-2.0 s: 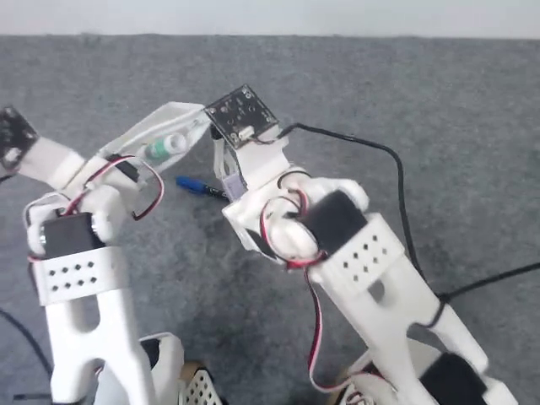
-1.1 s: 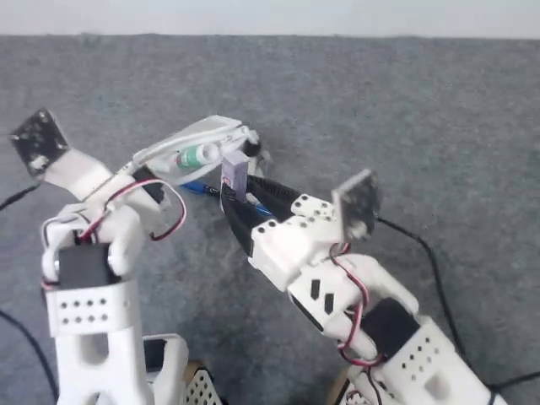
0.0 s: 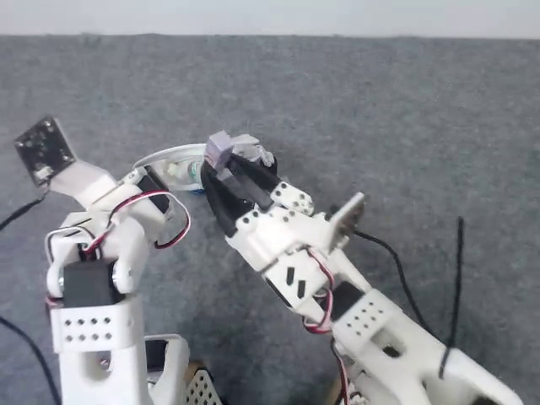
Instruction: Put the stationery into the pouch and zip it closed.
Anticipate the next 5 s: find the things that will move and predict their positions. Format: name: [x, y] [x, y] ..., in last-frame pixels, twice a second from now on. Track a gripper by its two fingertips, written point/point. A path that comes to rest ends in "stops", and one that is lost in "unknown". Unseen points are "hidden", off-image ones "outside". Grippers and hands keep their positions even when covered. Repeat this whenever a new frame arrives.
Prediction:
white mesh zipper pouch: [197, 165] [201, 162] [192, 160] [191, 161] [189, 161] [154, 159] [105, 156] [89, 158] [79, 159] stops
lilac eraser: [219, 151] [200, 142] [193, 154] hidden hidden hidden hidden hidden hidden hidden hidden
left gripper: [160, 181]/[164, 183] [165, 181]/[168, 182] [159, 181]/[163, 183] [158, 181]/[162, 183] [155, 181]/[159, 183] [124, 182]/[127, 184] [81, 184]/[84, 186] [67, 188]/[71, 191] [59, 191]/[62, 193] stops
right gripper: [204, 162]/[229, 154] [189, 150]/[211, 140] [175, 159]/[202, 138] [185, 168]/[210, 144] [199, 174]/[224, 151] [209, 182]/[235, 160] [214, 192]/[240, 169] [215, 197]/[242, 175] [218, 206]/[244, 182] [222, 209]/[243, 186] [228, 202]/[242, 187]

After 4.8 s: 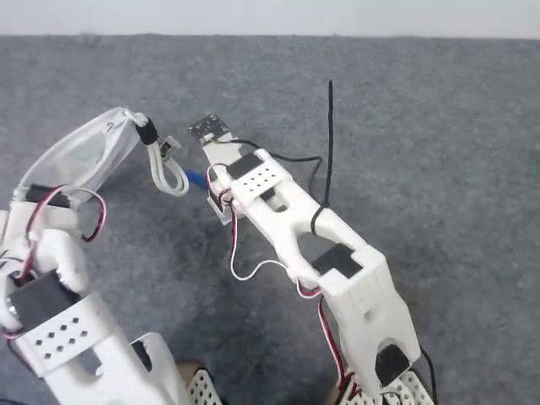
white mesh zipper pouch: [79, 159] [79, 159] [79, 159] [79, 159] [79, 159] [79, 159] [79, 159] [103, 152] [133, 148] [157, 149] [181, 149]
blue and black marker: [228, 193] [235, 191] [264, 204] [276, 211] [275, 210] [271, 205] [269, 204] [271, 212] [274, 207] [277, 190] [279, 172]
left gripper: [59, 191]/[62, 193] [59, 191]/[62, 193] [59, 191]/[62, 193] [59, 191]/[62, 193] [59, 191]/[62, 193] [59, 191]/[62, 193] [59, 191]/[62, 193] [81, 184]/[85, 186] [108, 176]/[111, 179] [127, 172]/[130, 174] [146, 167]/[149, 170]
right gripper: [224, 204]/[241, 185] [235, 199]/[244, 191] [258, 211]/[271, 202] [267, 210]/[279, 203] [266, 204]/[276, 199] [264, 200]/[274, 196] [261, 198]/[270, 194] [260, 201]/[270, 197] [261, 197]/[273, 191] [263, 187]/[278, 180] [264, 176]/[282, 169]

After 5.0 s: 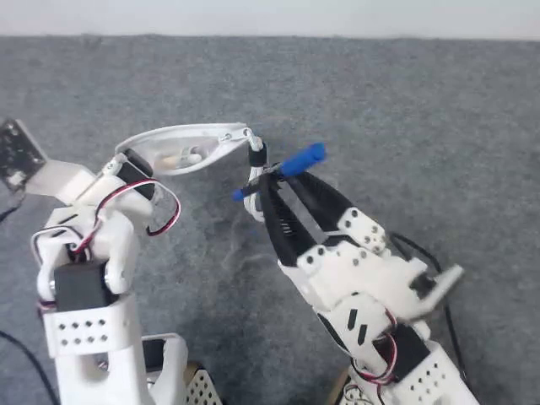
white mesh zipper pouch: [181, 149] [191, 153] [195, 155] [198, 164] [200, 165] [200, 163] [200, 163] [186, 159] [179, 159] stops
lilac eraser: [199, 153] [213, 155] [219, 155] hidden hidden hidden hidden hidden hidden hidden hidden
blue and black marker: [279, 172] [285, 174] [258, 168] [219, 148] [210, 153] [204, 159] [195, 159] [191, 157] [185, 157] stops
left gripper: [146, 167]/[149, 170] [156, 168]/[159, 170] [159, 169]/[163, 172] [161, 173]/[165, 176] [162, 174]/[166, 177] [163, 175]/[166, 177] [163, 175]/[166, 177] [153, 173]/[156, 175] [146, 173]/[149, 175] stops
right gripper: [264, 176]/[282, 169] [267, 177]/[283, 167] [244, 172]/[260, 163] [208, 150]/[221, 141] [199, 154]/[212, 146] [200, 169]/[219, 152] [201, 184]/[230, 151] [217, 184]/[240, 159] [237, 194]/[260, 168] [247, 188]/[269, 169] [244, 177]/[264, 160]

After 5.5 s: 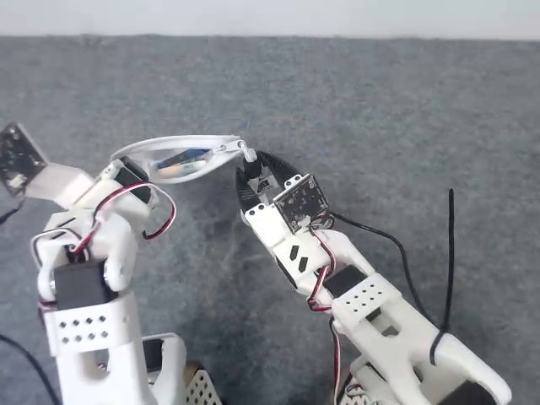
white mesh zipper pouch: [175, 159] [175, 159] [175, 157] [180, 162] [185, 167] [200, 171] [235, 176] [265, 183] [282, 193] [300, 203] [306, 198]
blue and black marker: [182, 158] [182, 158] [182, 156] hidden hidden hidden hidden [265, 180] [279, 186] [293, 192] [298, 187]
left gripper: [143, 173]/[146, 175] [143, 173]/[146, 175] [143, 173]/[146, 175] [146, 162]/[150, 165] [150, 152]/[154, 154] [161, 151]/[181, 155] [198, 159]/[239, 169] [236, 169]/[278, 188] [242, 180]/[284, 202] [248, 191]/[290, 217] [230, 191]/[277, 216]
right gripper: [238, 167]/[256, 151] [245, 163]/[265, 148] [242, 159]/[255, 149] [238, 194]/[250, 183] [234, 229]/[244, 218] [233, 251]/[244, 239] [244, 262]/[262, 250] [258, 272]/[279, 260] [261, 269]/[282, 256] [264, 266]/[285, 251] [271, 252]/[290, 238]

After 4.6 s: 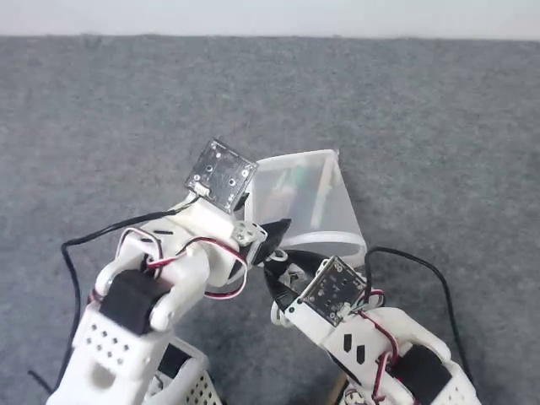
white mesh zipper pouch: [304, 205] [306, 197] [312, 187] [321, 181] [334, 190] [343, 204] [338, 209] [340, 200] [342, 192] [337, 186] [337, 186]
lilac eraser: [280, 203] [283, 195] [287, 188] [295, 186] [305, 198] [313, 213] [308, 216] [312, 211] [315, 208] hidden hidden
blue and black marker: [295, 193] [299, 185] [304, 178] [311, 174] [318, 185] [324, 198] [321, 202] [323, 197] [325, 193] [319, 187] [319, 187]
left gripper: [249, 193]/[291, 219] [225, 190]/[273, 215] [211, 196]/[260, 218] [212, 207]/[257, 230] [248, 215]/[285, 251] [284, 226]/[315, 267] [296, 227]/[326, 267] [314, 226]/[325, 250] [325, 224]/[325, 238] [314, 214]/[319, 226] [313, 214]/[318, 226]
right gripper: [265, 266]/[285, 251] [272, 248]/[292, 234] [284, 233]/[305, 221] [300, 225]/[322, 214] [317, 242]/[339, 232] [329, 257]/[351, 246] [319, 265]/[340, 254] [318, 266]/[341, 255] [321, 263]/[345, 252] [344, 207]/[366, 200] [360, 193]/[382, 187]

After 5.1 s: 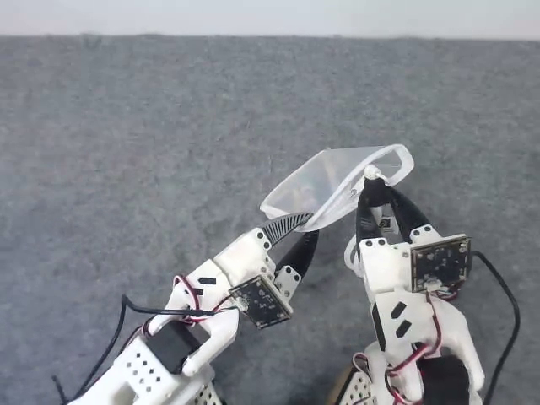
white mesh zipper pouch: [337, 186] [335, 183] [332, 184] [331, 184] [333, 183] [333, 183] [327, 177] [272, 135] [224, 136] [205, 137] [205, 137]
blue and black marker: [319, 187] [319, 187] hidden hidden hidden hidden hidden hidden [225, 138] stops
left gripper: [313, 213]/[318, 226] [309, 210]/[315, 222] [306, 211]/[312, 223] [302, 210]/[308, 222] [299, 208]/[305, 220] [299, 208]/[305, 220] [293, 203]/[299, 216] [226, 175]/[246, 172] [166, 158]/[192, 153] [143, 152]/[157, 149] [137, 151]/[142, 150]
right gripper: [363, 190]/[385, 184] [374, 184]/[396, 178] [390, 177]/[411, 171] [403, 172]/[424, 167] [415, 170]/[435, 167] [442, 170]/[458, 164] [434, 177]/[483, 186] [413, 176]/[467, 186] [404, 176]/[460, 182] [386, 179]/[414, 180] [375, 181]/[384, 180]

